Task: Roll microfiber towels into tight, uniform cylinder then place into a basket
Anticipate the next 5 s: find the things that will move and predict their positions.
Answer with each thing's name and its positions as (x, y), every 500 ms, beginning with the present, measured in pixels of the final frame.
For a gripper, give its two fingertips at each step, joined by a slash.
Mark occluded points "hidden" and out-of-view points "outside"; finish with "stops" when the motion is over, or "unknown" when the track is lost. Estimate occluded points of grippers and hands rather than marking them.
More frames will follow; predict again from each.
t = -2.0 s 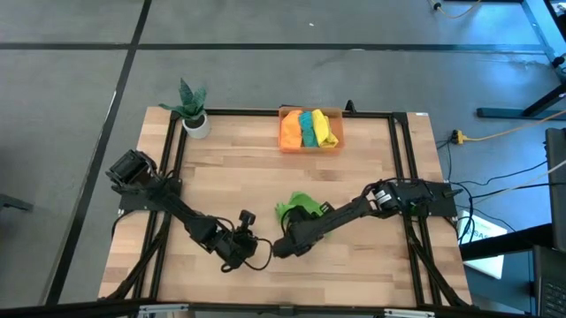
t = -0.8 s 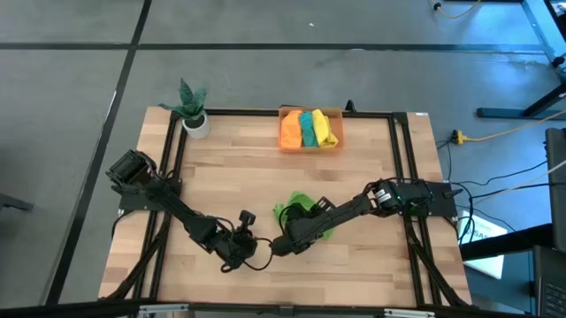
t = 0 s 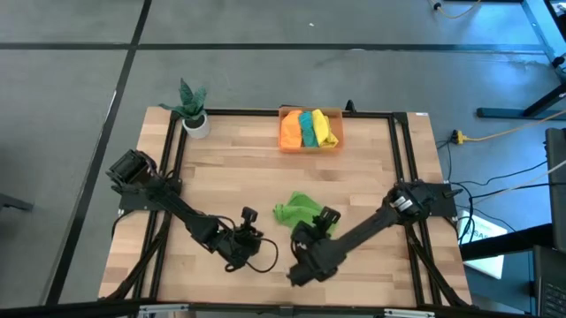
green microfiber towel: (305, 215) (306, 215) (306, 215) (298, 217) (288, 220) (279, 223) (273, 223) stops
robot's left gripper: (262, 234)/(262, 234) (273, 221)/(273, 221) (289, 219)/(289, 219) (283, 209)/(283, 209) (274, 214)/(274, 214) (256, 226)/(256, 226) (246, 236)/(246, 236) (233, 233)/(233, 233) (230, 237)/(230, 239) (229, 236)/(229, 242) (228, 238)/(228, 244)
robot's right gripper: (309, 223)/(314, 215) (314, 236)/(318, 228) (314, 238)/(318, 230) (314, 238)/(318, 230) (313, 239)/(317, 230) (312, 239)/(317, 231) (311, 240)/(316, 232) (309, 243)/(313, 234) (299, 248)/(301, 239) (287, 254)/(285, 244) (286, 243)/(283, 234)

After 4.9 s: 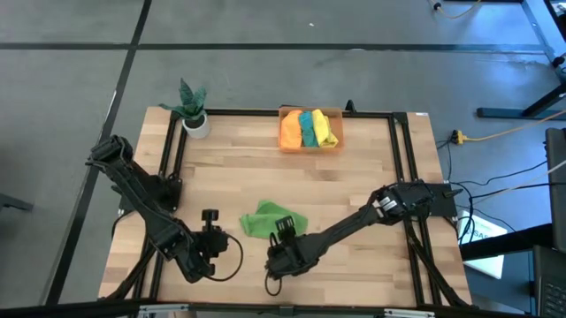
green microfiber towel: (273, 223) (275, 222) (276, 222) (276, 231) (276, 237) (278, 237) (280, 238) (283, 239) (288, 238) (296, 235) (303, 232)
robot's left gripper: (228, 237)/(228, 243) (228, 238)/(228, 244) (228, 238)/(228, 244) (228, 238)/(228, 244) (240, 252)/(238, 258) (253, 255)/(251, 259) (262, 238)/(261, 243) (266, 235)/(265, 240) (267, 236)/(265, 240) (252, 240)/(250, 245) (244, 246)/(243, 251)
robot's right gripper: (286, 245)/(283, 237) (286, 241)/(284, 232) (286, 236)/(286, 235) (292, 252)/(292, 252) (288, 253)/(288, 253) (285, 250)/(285, 249) (286, 254)/(286, 254) (287, 253)/(287, 252) (291, 245)/(291, 245) (298, 245)/(298, 244) (311, 237)/(311, 236)

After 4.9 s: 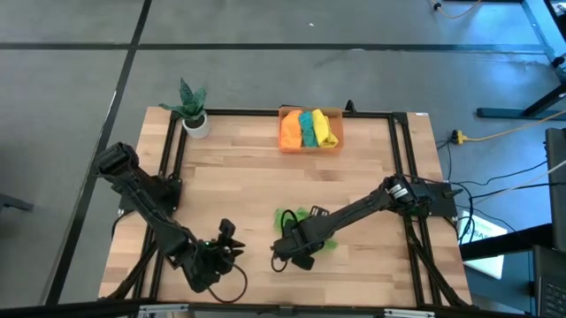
green microfiber towel: (303, 231) (300, 235) (297, 238) (294, 242) (296, 240) (299, 238) (299, 237) (297, 237) (296, 228) (296, 215) (297, 211)
robot's left gripper: (245, 246)/(243, 251) (244, 247)/(243, 251) (245, 246)/(244, 251) (253, 233)/(252, 238) (256, 224)/(256, 229) (257, 225)/(256, 229) (256, 224)/(256, 229) (255, 224)/(254, 229) (253, 225)/(253, 230) (251, 229)/(250, 233) (251, 230)/(250, 234)
robot's right gripper: (309, 239)/(310, 238) (304, 242)/(304, 241) (305, 242)/(305, 241) (310, 243)/(310, 242) (316, 245)/(315, 245) (318, 236)/(318, 235) (317, 241)/(317, 235) (316, 243)/(315, 233) (315, 236)/(315, 236) (310, 222)/(310, 222) (309, 204)/(309, 204)

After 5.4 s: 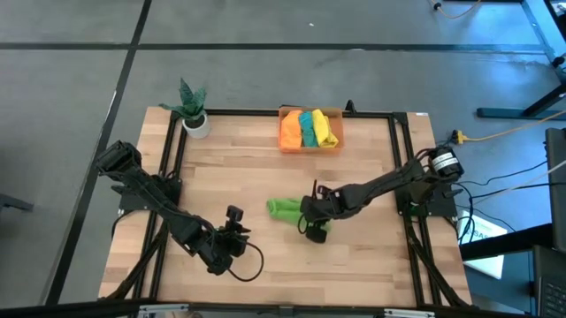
green microfiber towel: (297, 213) (297, 218) (296, 219) (296, 219) (296, 219) (296, 217) (297, 216) (299, 216) (299, 211) (302, 200) (311, 174)
robot's right gripper: (309, 217)/(309, 216) (310, 228)/(311, 222) (309, 230)/(311, 219) (306, 236)/(305, 224) (302, 250)/(300, 238) (306, 242)/(304, 230) (309, 235)/(308, 222) (312, 229)/(312, 217) (313, 223)/(313, 219) (312, 210)/(312, 209) (321, 179)/(321, 179)

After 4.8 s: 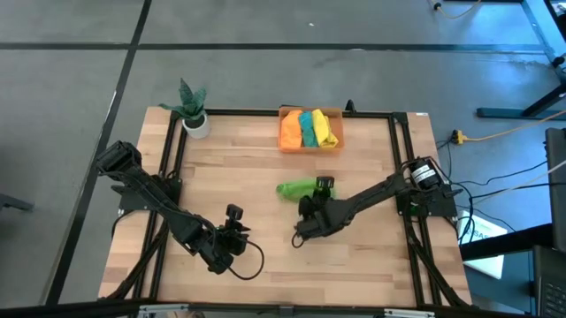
green microfiber towel: (306, 189) (318, 152) (312, 134) (309, 138) stops
robot's left gripper: (250, 230)/(248, 234) (250, 230)/(248, 234) (251, 227)/(250, 232) (249, 225)/(248, 230) (251, 221)/(250, 226) (250, 220)/(249, 225) (246, 215)/(246, 218) (245, 201)/(245, 201) (237, 187)/(237, 187) (221, 179)/(221, 179) (223, 178)/(223, 178)
robot's right gripper: (315, 193)/(315, 193) (325, 159)/(325, 158) (318, 135)/(318, 134) (314, 139)/(314, 138) (309, 148)/(309, 144) (314, 140)/(314, 132) (307, 150)/(309, 143) (312, 162)/(312, 161) (318, 189)/(318, 189) (330, 193)/(330, 193) (335, 198)/(335, 197)

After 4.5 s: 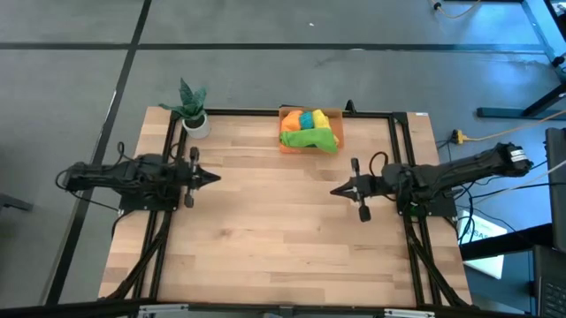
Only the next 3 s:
robot's right gripper: (330, 193)/(330, 193) (335, 198)/(335, 197) (339, 205)/(339, 204) (338, 199)/(338, 199) stops

